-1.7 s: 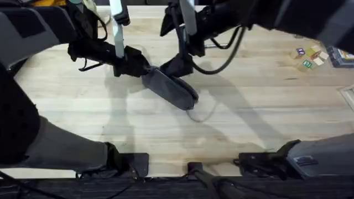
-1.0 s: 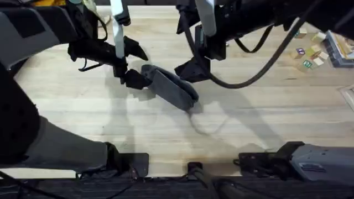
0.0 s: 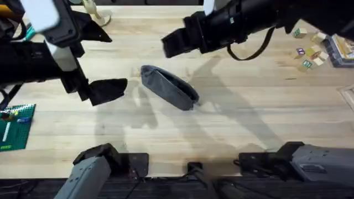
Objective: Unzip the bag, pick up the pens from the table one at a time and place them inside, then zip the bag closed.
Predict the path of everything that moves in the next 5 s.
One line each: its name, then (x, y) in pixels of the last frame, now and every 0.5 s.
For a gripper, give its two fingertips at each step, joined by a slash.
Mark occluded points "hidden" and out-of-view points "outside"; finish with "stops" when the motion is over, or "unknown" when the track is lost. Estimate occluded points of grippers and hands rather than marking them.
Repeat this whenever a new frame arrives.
robot's left gripper: (112, 42)/(128, 78) (114, 48)/(130, 83) stops
robot's right gripper: (167, 53)/(184, 48) (171, 61)/(171, 60) (167, 79)/(168, 79) (171, 78)/(172, 78) (161, 87)/(179, 73) (162, 56)/(186, 40) outside (211, 5)/outside (206, 37)/(220, 17) (203, 49)/(216, 33) (206, 54)/(221, 43)

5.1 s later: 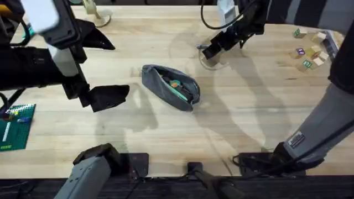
silver pen: (212, 46) (215, 45) (218, 44) (213, 17) (198, 41) (182, 79) (182, 79) (182, 79) (180, 78) (177, 79) (178, 81)
robot's right gripper: (206, 54)/(221, 43) (215, 47)/(215, 46) (219, 42)/(219, 42) (215, 12)/(215, 12) (203, 53)/(203, 53) (190, 85)/(190, 85) (185, 88)/(185, 87) (193, 81)/(193, 81) (187, 82)/(187, 82) (177, 80)/(177, 79) (169, 89)/(182, 69)

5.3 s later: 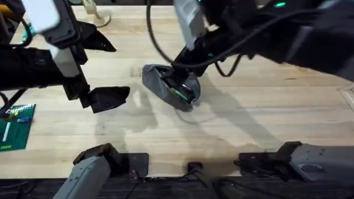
robot's left gripper: (116, 51)/(131, 85) (127, 60)/(132, 89) (132, 60)/(132, 86) (128, 54)/(129, 78) (128, 53)/(130, 78) (128, 53)/(130, 78) (128, 53)/(130, 78) (128, 53)/(130, 77) (128, 53)/(130, 77) (128, 53)/(130, 77) (133, 53)/(135, 77)
robot's right gripper: (166, 75)/(183, 54) (159, 63)/(183, 47) (155, 62)/(180, 47) (140, 74)/(162, 48) (145, 87)/(158, 59) (144, 88)/(148, 59) (142, 84)/(145, 59) (143, 72)/(144, 67) (146, 63)/(146, 63) (144, 64)/(144, 64) (140, 68)/(140, 68)

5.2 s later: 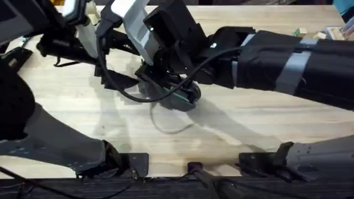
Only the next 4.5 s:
robot's left gripper: (140, 54)/(140, 79) (147, 63)/(145, 85) (149, 72)/(148, 77) (149, 74)/(149, 74) (150, 74)/(150, 74) (151, 74)/(151, 74) (149, 74)/(149, 74) (150, 68)/(149, 80) (150, 63)/(148, 85) (138, 47)/(137, 73)
robot's right gripper: (140, 68)/(140, 68) (140, 67)/(140, 67) (140, 65)/(140, 65) (160, 63)/(160, 63) (204, 75)/(204, 75) (212, 84)/(212, 84) (202, 81)/(221, 72) (200, 69)/(220, 54) (195, 73)/(214, 56) (192, 75)/(211, 58)

